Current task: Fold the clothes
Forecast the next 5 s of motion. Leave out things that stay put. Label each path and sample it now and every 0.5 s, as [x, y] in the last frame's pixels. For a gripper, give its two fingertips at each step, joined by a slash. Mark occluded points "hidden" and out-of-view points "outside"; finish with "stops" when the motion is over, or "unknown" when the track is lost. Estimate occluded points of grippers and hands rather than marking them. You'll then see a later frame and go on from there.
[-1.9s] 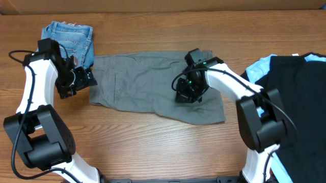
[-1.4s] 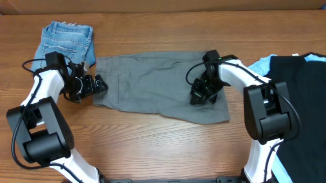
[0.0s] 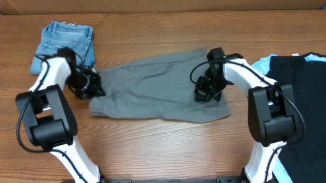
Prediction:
robot's left gripper: [103, 94]/[103, 94] [108, 66]/[108, 66] [143, 67]/[143, 68] [163, 81]/[164, 81] [167, 84]/[175, 85] [177, 87]/[186, 87] [140, 74]/[152, 72] [136, 74]/[148, 73] stops
robot's right gripper: [196, 99]/[196, 100] [199, 81]/[201, 82] [221, 77]/[222, 78] [237, 76]/[239, 78] [237, 76]/[239, 77] [235, 74]/[239, 77] [187, 79]/[191, 79] [183, 100]/[183, 100] [183, 101]/[194, 101] [175, 105]/[186, 103] [174, 92]/[184, 92]

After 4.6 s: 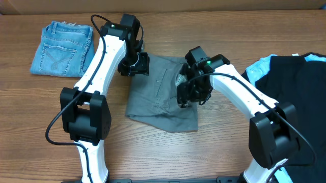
grey shorts: [164, 94] [165, 94] [166, 94] [170, 96] [171, 97] stops
robot's left gripper: [135, 75]/[148, 74] [134, 75]/[148, 74] [134, 74]/[148, 73] [134, 75]/[149, 73] [139, 71]/[150, 70] [144, 64]/[154, 65] [139, 73]/[149, 75] [130, 64]/[142, 65] [147, 96]/[155, 97] [141, 94]/[150, 95] [136, 68]/[150, 69]
robot's right gripper: [178, 102]/[191, 100] [173, 94]/[182, 94] [180, 103]/[181, 103] [193, 116]/[201, 117] [194, 76]/[197, 76] [191, 85]/[194, 86] [198, 87]/[201, 89] [194, 95]/[197, 96] [190, 117]/[195, 118] [199, 125]/[202, 125] [188, 108]/[194, 109]

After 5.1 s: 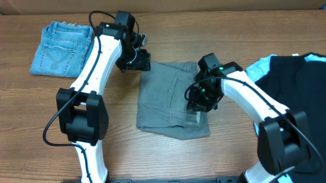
grey shorts: [172, 100] [174, 98] [189, 95] [189, 95] [190, 95] [192, 92] [194, 91] [194, 91] [195, 91] [173, 80] [135, 60]
robot's left gripper: [136, 68]/[150, 69] [136, 68]/[150, 69] [134, 67]/[151, 69] [143, 68]/[153, 72] [153, 95]/[154, 95] [152, 87]/[161, 89] [148, 74]/[164, 76] [161, 82]/[176, 82] [178, 88]/[188, 88] [187, 91]/[188, 91] [157, 72]/[157, 72]
robot's right gripper: [187, 111]/[192, 112] [197, 118]/[198, 118] [223, 96]/[224, 96] [211, 109]/[212, 109] [217, 102]/[218, 102] [226, 89]/[228, 91] [213, 100]/[215, 102] [209, 110]/[211, 111] [209, 110]/[211, 111] [210, 113]/[211, 114] [215, 87]/[217, 88]

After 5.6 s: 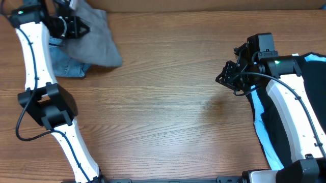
grey shorts: [89, 37] [72, 35] [72, 43] stops
robot's left gripper: [86, 29]/[87, 29] [57, 30]/[62, 30] [22, 44]/[46, 37] [47, 62]/[56, 58] [41, 63]/[51, 57] [71, 46]/[110, 48] [95, 40]/[131, 44] stops
robot's right gripper: [216, 80]/[218, 82] [216, 83]/[218, 84] [216, 83]/[218, 85] [216, 82]/[218, 83] [217, 68]/[221, 69] [225, 61]/[252, 58] [225, 62]/[253, 59] [229, 63]/[258, 60] [241, 67]/[276, 60] [232, 101]/[262, 94] [226, 104]/[254, 97]

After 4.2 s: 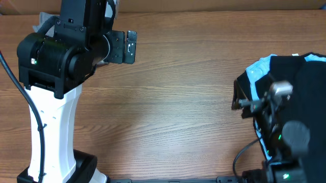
robot's left gripper: [94, 40]/[131, 44] [94, 40]/[131, 44] [94, 40]/[131, 44] [94, 40]/[131, 44] [93, 40]/[129, 44] outside [48, 30]/[91, 31] [47, 76]/[88, 74] [60, 104]/[96, 102] [79, 104]/[108, 103] [83, 108]/[111, 107]
robot's right gripper: [234, 83]/[265, 77] [230, 103]/[259, 96] [223, 107]/[250, 101] stops

